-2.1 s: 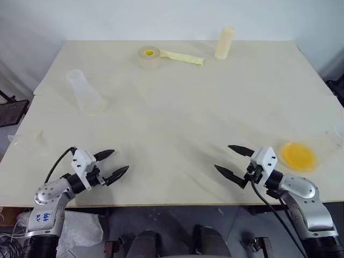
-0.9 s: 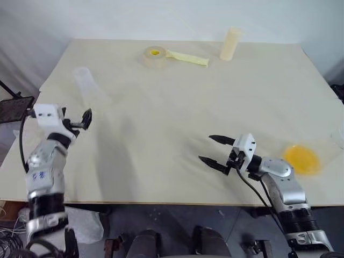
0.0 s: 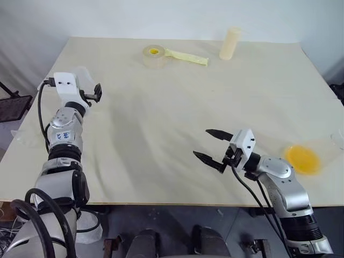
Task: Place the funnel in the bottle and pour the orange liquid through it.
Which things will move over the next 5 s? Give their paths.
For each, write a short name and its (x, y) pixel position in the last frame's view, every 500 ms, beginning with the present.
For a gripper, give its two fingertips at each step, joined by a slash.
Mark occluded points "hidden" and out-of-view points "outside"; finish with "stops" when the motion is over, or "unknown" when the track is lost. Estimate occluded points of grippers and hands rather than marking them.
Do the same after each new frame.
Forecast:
translucent plastic conical flask: (90, 91) (98, 93) (108, 95) (144, 105) (171, 120) (188, 131) (188, 130) (185, 130) (182, 131) stops
left gripper: (74, 84)/(99, 83) (81, 81)/(105, 82) (93, 80)/(114, 84) (139, 87)/(152, 96) (174, 102)/(181, 115) (194, 115)/(198, 130) (194, 113)/(199, 128) (181, 108)/(190, 127) (149, 105)/(162, 122) (94, 119)/(112, 128) (39, 133)/(63, 135)
right gripper: (192, 151)/(205, 131) (193, 150)/(206, 129) (194, 148)/(207, 128) (201, 144)/(213, 124) (209, 152)/(220, 131) (215, 160)/(226, 138) (215, 157)/(227, 136) (215, 156)/(227, 134) (216, 154)/(227, 131) (213, 155)/(223, 131) (211, 156)/(219, 130)

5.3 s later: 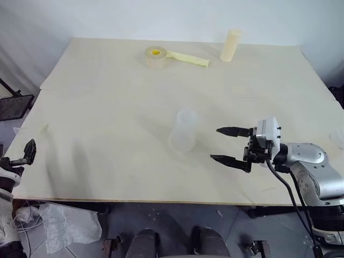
clear plastic funnel: (32, 134) (31, 136) (32, 137) (71, 98) (138, 89) (183, 83) (184, 88) (186, 84) (187, 94) (188, 105) (187, 110)
left gripper: (5, 141)/(33, 139) (19, 135)/(45, 131) (35, 132)/(44, 128) (64, 92)/(69, 94) (131, 84)/(134, 87) (176, 79)/(178, 83) (178, 85)/(180, 90) (180, 80)/(182, 84) (181, 88)/(180, 97) (182, 97)/(177, 110) (179, 87)/(173, 111)
right gripper: (210, 156)/(216, 130) (210, 154)/(216, 129) (210, 154)/(217, 128) (212, 148)/(221, 124) (209, 143)/(221, 118) (208, 140)/(223, 116) (209, 141)/(225, 117) (209, 141)/(225, 117) (209, 142)/(225, 118) (210, 143)/(226, 119) (215, 145)/(233, 122)

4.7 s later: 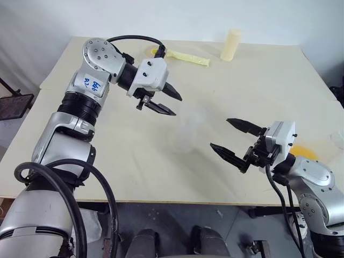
large clear bottle: (318, 152) (318, 152) (322, 156) (319, 154) (317, 152) (312, 144) (301, 128) (290, 113) (242, 97) (226, 89) (226, 77)
left gripper: (182, 101)/(176, 115) (177, 78)/(171, 109) (149, 121)/(154, 142) (154, 125)/(159, 147) (156, 127)/(161, 151) (156, 128)/(162, 152) (155, 125)/(161, 148) (154, 122)/(160, 144) (154, 116)/(156, 141) (157, 114)/(159, 139) (159, 118)/(159, 143)
right gripper: (210, 143)/(226, 119) (219, 146)/(237, 124) (252, 155)/(276, 145) (314, 163)/(343, 156) (320, 149)/(343, 145) (316, 131)/(338, 128) (300, 112)/(324, 108) (284, 93)/(310, 89) (225, 84)/(248, 70) (197, 95)/(208, 72) (195, 94)/(198, 71)

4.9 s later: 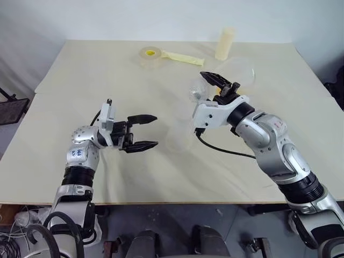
large clear bottle: (226, 79) (226, 72) (226, 65) (226, 63) (226, 61) (226, 59) (224, 56) (221, 54) (220, 54) (220, 57) (221, 70)
left gripper: (157, 118)/(159, 143) (159, 117)/(160, 142) (160, 116)/(161, 141) (160, 115)/(161, 140) (159, 115)/(161, 140) (159, 114)/(161, 139) (159, 114)/(161, 138) (160, 112)/(162, 138) (160, 112)/(162, 137) (160, 111)/(163, 136) (157, 108)/(163, 130)
right gripper: (195, 95)/(199, 73) (194, 92)/(196, 71) (193, 91)/(193, 71) (192, 91)/(192, 71) (192, 90)/(191, 71) (192, 90)/(191, 71) (190, 89)/(188, 71) (189, 89)/(187, 70) (188, 90)/(185, 72) (189, 89)/(188, 70) (194, 78)/(207, 54)

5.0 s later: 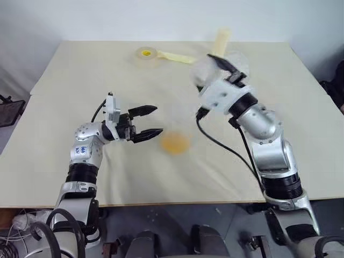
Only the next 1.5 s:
large clear bottle: (221, 70) (236, 85) (251, 100) (264, 112)
left gripper: (157, 108)/(163, 130) (154, 111)/(160, 132) (150, 115)/(157, 134) (145, 122)/(152, 140)
right gripper: (194, 78)/(207, 54) (220, 72)/(239, 54) (245, 66)/(271, 53) (254, 71)/(282, 56)

